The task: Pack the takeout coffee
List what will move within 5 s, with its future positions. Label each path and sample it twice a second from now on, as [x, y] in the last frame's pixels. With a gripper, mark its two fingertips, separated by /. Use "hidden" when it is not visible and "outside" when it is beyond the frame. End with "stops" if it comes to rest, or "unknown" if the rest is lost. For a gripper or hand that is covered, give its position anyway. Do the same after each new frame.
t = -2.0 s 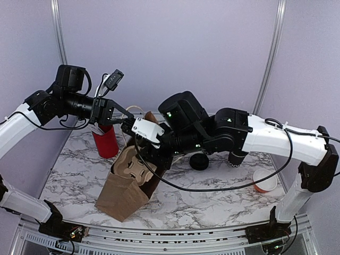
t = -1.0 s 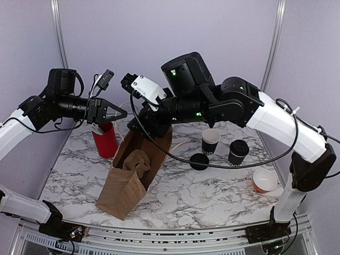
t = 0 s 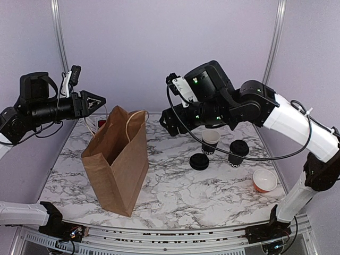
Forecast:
brown paper bag: [118, 161] [118, 161] [118, 161] [123, 160] [128, 160] [133, 161] [135, 161] stops
robot's left gripper: [97, 103]/[105, 100] [83, 116]/[95, 112] [87, 137]/[93, 135] [98, 140]/[98, 140] [101, 137]/[101, 137] [106, 144]/[106, 144] [110, 144]/[115, 140] [100, 141]/[111, 133] [86, 123]/[100, 116] [66, 123]/[85, 112] [73, 144]/[89, 133]
robot's right gripper: [161, 121]/[183, 112] [174, 126]/[196, 119] [187, 132]/[207, 128] [192, 135]/[212, 131] [210, 135]/[230, 133] [215, 133]/[235, 132] [218, 136]/[238, 135] [220, 136]/[240, 136] [235, 135]/[255, 138] [239, 141]/[257, 143] [234, 144]/[252, 145]

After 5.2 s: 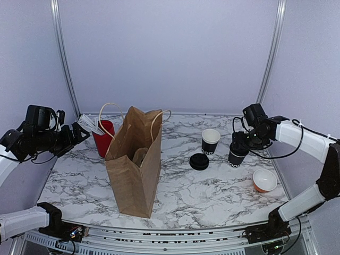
brown paper bag: [135, 163] [135, 163] [135, 163] [135, 163] [135, 163] [135, 163] [142, 162] [155, 163] [169, 164] [174, 163] [174, 163]
black coffee cup with lid: [238, 153] [237, 153] [237, 153] [237, 149] [235, 131] [215, 101] [183, 86] [170, 97] [168, 115] [172, 129] [171, 137]
robot's left gripper: [73, 146]/[89, 135] [75, 149]/[90, 137] [78, 150]/[93, 138] [86, 155]/[100, 145] [96, 182]/[113, 175] [102, 194]/[120, 189] [109, 200]/[128, 197] [125, 203]/[144, 201] [141, 203]/[161, 201] [149, 203]/[168, 200] [138, 185]/[155, 182]
robot's right gripper: [233, 145]/[250, 145] [232, 146]/[247, 146] [232, 145]/[246, 146] [234, 144]/[247, 144] [231, 121]/[246, 122] [217, 88]/[232, 90] [185, 72]/[202, 74] [165, 74]/[183, 75] [164, 100]/[183, 98] [165, 124]/[184, 118] [163, 133]/[181, 126]

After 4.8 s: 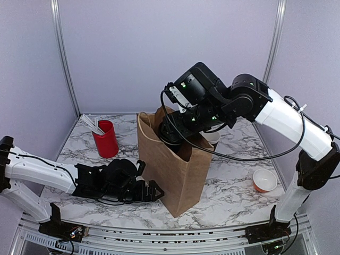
brown paper bag: [174, 163] [174, 163] [174, 163] [174, 163] [173, 163] [172, 164] [177, 169] stops
black coffee cup with lid: [172, 135] [171, 139] [171, 140] [171, 140] [170, 140] [166, 145] [168, 154] [171, 157] hidden hidden hidden
robot's left gripper: [145, 197]/[164, 194] [131, 163]/[144, 158] [129, 140]/[138, 134] [137, 126]/[145, 121] [139, 125]/[139, 125] [137, 129]/[138, 129] [127, 132]/[127, 131] [134, 138]/[134, 138] [131, 133]/[131, 133] [127, 134]/[127, 134] [127, 133]/[127, 133]
robot's right gripper: [164, 131]/[182, 125] [160, 137]/[178, 130] [161, 137]/[178, 130] [160, 138]/[178, 131] [159, 138]/[176, 131] [157, 138]/[173, 131] [160, 148]/[175, 140] [161, 150]/[177, 142] [166, 159]/[183, 152] [168, 166]/[184, 159] [168, 172]/[183, 165]

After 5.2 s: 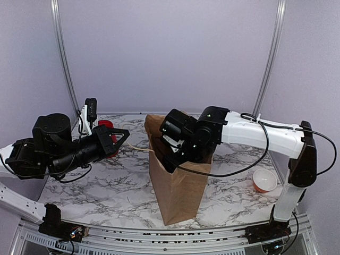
robot's right gripper: [168, 173]/[183, 166] [170, 175]/[185, 168] [168, 175]/[183, 168] [168, 175]/[183, 168] [169, 176]/[183, 168] [167, 171]/[182, 162] [172, 179]/[187, 170] [172, 179]/[187, 170] [172, 178]/[191, 166] [169, 167]/[190, 154] [165, 154]/[187, 142]

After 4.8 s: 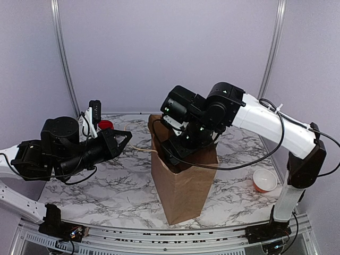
robot's left gripper: [130, 135]/[130, 135] [132, 134]/[132, 134] [130, 129]/[132, 128] [116, 122]/[128, 116] [86, 116]/[99, 107] [83, 129]/[95, 120] [92, 133]/[100, 127] [95, 128]/[101, 124] [97, 126]/[101, 124] [96, 129]/[103, 124] [99, 128]/[103, 126]
robot's right gripper: [167, 161]/[188, 148] [162, 141]/[186, 130] [152, 105]/[176, 97] [192, 61]/[212, 62] [212, 81]/[227, 84] [208, 91]/[222, 94] stops

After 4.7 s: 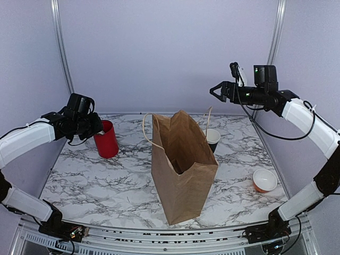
white wrapped straw: [97, 131] [97, 131] [97, 131] [97, 131] [97, 131] [97, 131] [98, 132] [99, 128] [95, 121] [88, 112] [87, 98]
robot's left gripper: [96, 129]/[102, 125] [101, 127]/[105, 125] [102, 120]/[110, 116] [88, 110]/[97, 105] [76, 122]/[82, 117] [83, 128]/[88, 125] [89, 129]/[90, 128] [89, 123]/[89, 123] [82, 118]/[82, 118] [71, 108]/[71, 108] [65, 91]/[65, 91]
robot's right gripper: [211, 91]/[224, 94] [211, 93]/[224, 95] [211, 93]/[224, 95] [211, 93]/[224, 96] [210, 93]/[223, 96] [210, 93]/[223, 96] [210, 93]/[223, 96] [210, 94]/[223, 97] [207, 96]/[220, 99] stops

